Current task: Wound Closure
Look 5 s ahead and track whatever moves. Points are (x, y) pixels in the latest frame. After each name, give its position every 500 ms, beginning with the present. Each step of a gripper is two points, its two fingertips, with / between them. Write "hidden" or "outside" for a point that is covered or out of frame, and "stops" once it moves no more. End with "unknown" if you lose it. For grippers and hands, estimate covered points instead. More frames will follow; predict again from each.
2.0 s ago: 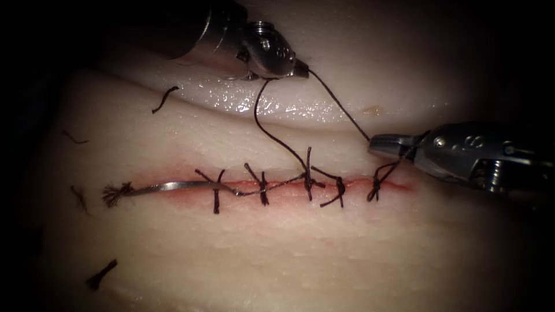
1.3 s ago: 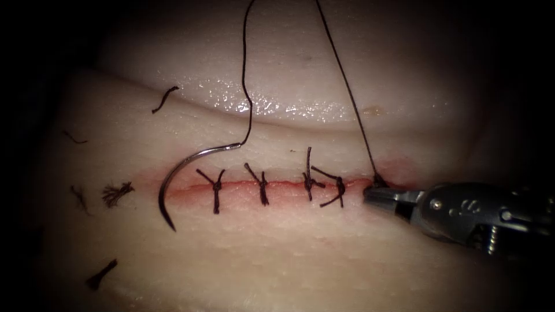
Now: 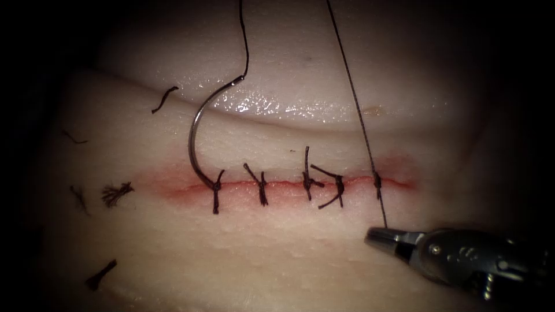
curved suture needle: (199, 117) (199, 117) (199, 118) (202, 117) (212, 118) (220, 118) (220, 121) (220, 121) (219, 123) (216, 125) (203, 129)
long black suture thread: (335, 22) (333, 25) (332, 28) (330, 31) (323, 32) (316, 33) (305, 33) (299, 33) (324, 49) (398, 115) (231, 115)
black suture tail piece: (384, 224) (387, 227) (390, 229) (393, 231) stops
right gripper: (368, 231)/(365, 238) (381, 199)/(371, 221) (394, 167)/(376, 204) (397, 140)/(372, 187) (374, 134)/(349, 180) (354, 130)/(328, 174) (343, 129)/(316, 171) (333, 129)/(307, 169) (328, 135)/(307, 168) (332, 153)/(324, 169) (391, 141)/(368, 190)

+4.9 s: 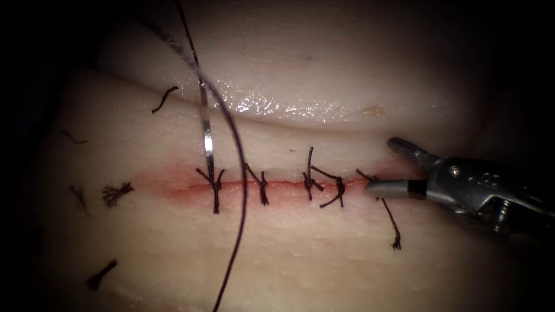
curved suture needle: (206, 129) (190, 128) (179, 128) stops
long black suture thread: (232, 126) (223, 73) (219, 42) stops
black suture tail piece: (395, 230) (395, 230) (395, 230) (395, 230) (395, 230) (395, 230) (395, 230) (397, 230) (392, 225) (382, 215) (374, 207)
short thick thread scrap: (101, 275) (109, 255) (113, 244) (113, 244) hidden hidden hidden hidden hidden hidden hidden
left gripper: outside outside (121, 102)/(122, 114) (133, 107)/(166, 239) (329, 193)/(340, 266) (378, 201)/(382, 251) (394, 214)/(394, 259) (401, 224)/(400, 256) (396, 223)/(394, 244) (383, 214)/(382, 228) (373, 208)/(373, 216)
right gripper: (388, 140)/(366, 189) (400, 145)/(378, 192) (410, 151)/(388, 197) (434, 160)/(412, 206) (461, 165)/(438, 216) (465, 170)/(442, 222) (463, 169)/(440, 221) (462, 168)/(440, 220) (448, 167)/(428, 220) (423, 166)/(409, 219) (392, 166)/(382, 219)

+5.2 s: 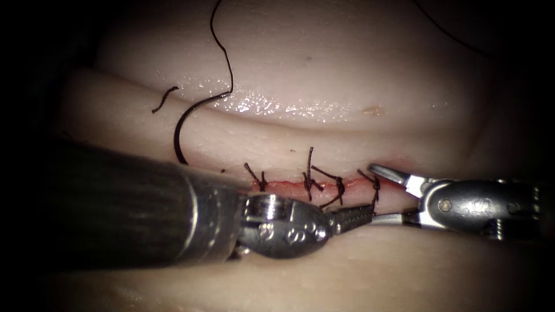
black suture tail piece: (374, 207) (376, 208) (377, 211) (365, 219) (284, 229) (152, 201) (154, 219) (136, 229) (140, 218) (142, 214) (142, 213)
frayed thread tuft: hidden hidden hidden hidden (117, 193) (117, 193) (117, 194) (107, 206) (67, 208) (54, 209) hidden
left gripper: (372, 209)/(372, 218) (374, 209)/(374, 219) (376, 213)/(376, 222) (363, 222)/(364, 231) (279, 236)/(281, 247) (143, 209)/(145, 218) (152, 231)/(152, 237) (120, 225)/(117, 253) (86, 229)/(80, 259) (90, 190)/(91, 233) (140, 172)/(149, 242)
right gripper: (369, 167)/(358, 220) (344, 160)/(335, 214) (329, 167)/(323, 200) (330, 179)/(325, 195) (377, 180)/(364, 237) (390, 184)/(374, 243) (378, 183)/(365, 242) (378, 190)/(364, 249) (373, 193)/(359, 251) (371, 196)/(358, 255) (381, 177)/(363, 245)

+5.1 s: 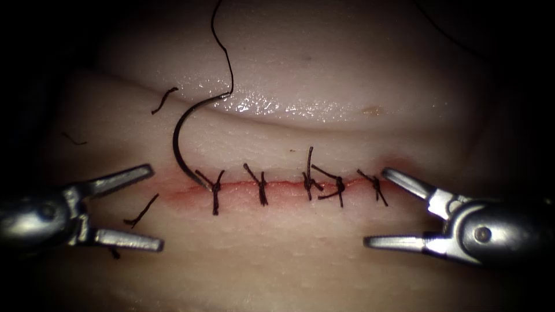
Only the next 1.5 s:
left gripper: (152, 170)/(162, 245) (220, 142)/(227, 215) (215, 127)/(217, 196) (215, 126)/(218, 192)
right gripper: (383, 172)/(364, 242) (420, 143)/(405, 218) (449, 141)/(435, 211) (449, 140)/(434, 210)

